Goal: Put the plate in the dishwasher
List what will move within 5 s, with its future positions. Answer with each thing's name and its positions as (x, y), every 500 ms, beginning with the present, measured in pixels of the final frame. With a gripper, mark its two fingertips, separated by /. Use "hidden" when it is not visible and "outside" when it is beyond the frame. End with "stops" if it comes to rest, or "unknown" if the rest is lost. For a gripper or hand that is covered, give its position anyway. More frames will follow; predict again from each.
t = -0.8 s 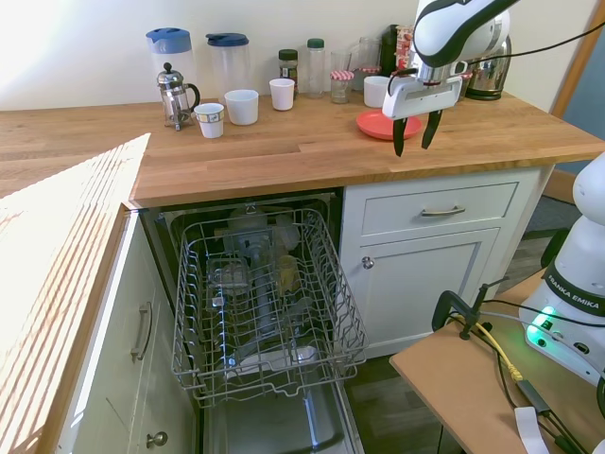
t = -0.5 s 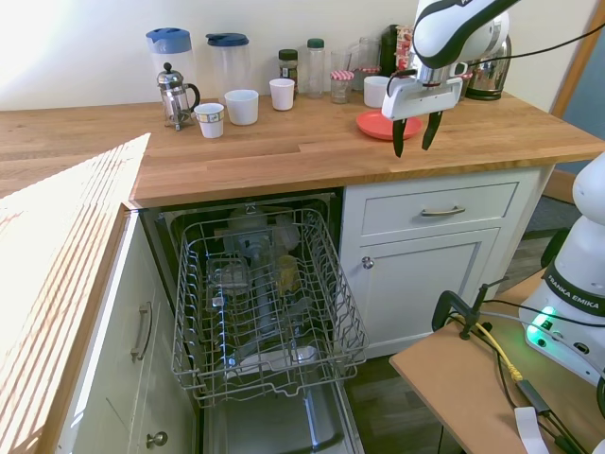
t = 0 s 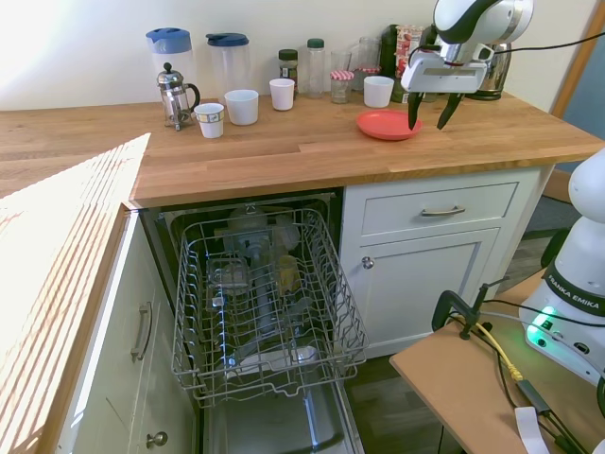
red plate: (389, 124) (389, 124) (389, 124) (389, 124) (388, 124) (384, 124) (378, 119) (334, 159) (285, 206) (244, 249) (235, 276)
gripper: (442, 124)/(414, 124) (437, 113)/(412, 108) (428, 119)/(404, 112) (425, 126)/(401, 119) (419, 130)/(403, 124) (415, 130)/(409, 128) (409, 122)/(409, 121) (380, 82)/(380, 82) (288, 94)/(288, 94) (252, 203)/(252, 203) (219, 250)/(219, 250)

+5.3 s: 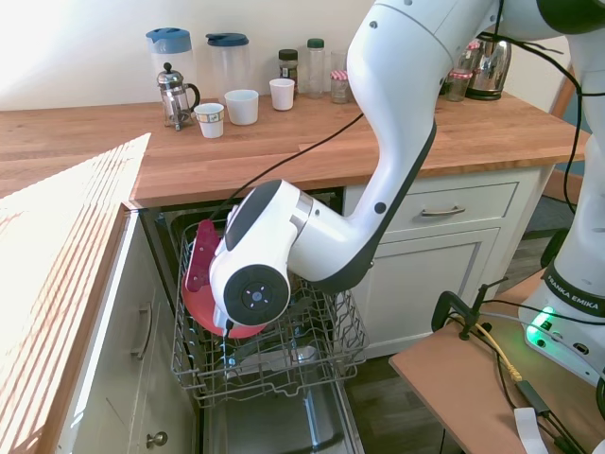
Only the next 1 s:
red plate: (230, 294) (225, 316) (239, 330)
gripper: (227, 255)/(227, 255) (237, 274)/(237, 274) (259, 305)/(259, 305)

